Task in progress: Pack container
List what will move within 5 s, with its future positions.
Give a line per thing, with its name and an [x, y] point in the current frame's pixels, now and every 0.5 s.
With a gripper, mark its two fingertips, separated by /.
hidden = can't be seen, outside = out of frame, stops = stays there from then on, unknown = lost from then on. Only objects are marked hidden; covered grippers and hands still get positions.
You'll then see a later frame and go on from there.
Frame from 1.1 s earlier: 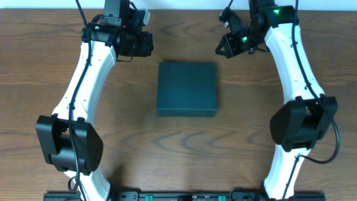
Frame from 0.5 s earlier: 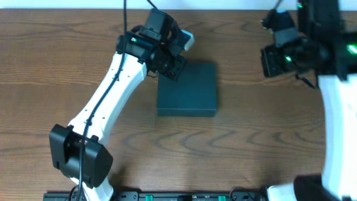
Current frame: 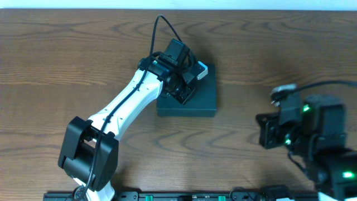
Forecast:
robot's left gripper: [196, 92]/[197, 93] [198, 97]/[198, 97] [198, 98]/[198, 98] [198, 98]/[198, 98] [195, 98]/[195, 99] [164, 70]/[164, 71] [140, 65]/[167, 78] [108, 88]/[139, 100] [92, 124]/[121, 127] [92, 126]/[118, 123] [88, 128]/[114, 123]
robot's right gripper: [253, 119]/[253, 119] [224, 133]/[224, 133] [211, 124]/[211, 124] [215, 116]/[215, 116] [213, 119]/[213, 119] [228, 87]/[251, 86] [231, 95]/[256, 96] [228, 122]/[253, 127] [227, 124]/[252, 130] stops

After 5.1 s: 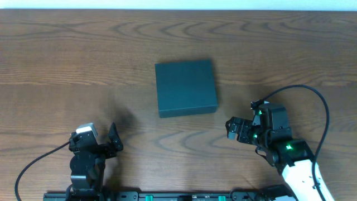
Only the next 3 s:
robot's right gripper: [227, 124]/[252, 130] [227, 124]/[252, 130] [239, 115]/[267, 115] [238, 125]/[266, 122] [240, 123]/[269, 119] stops

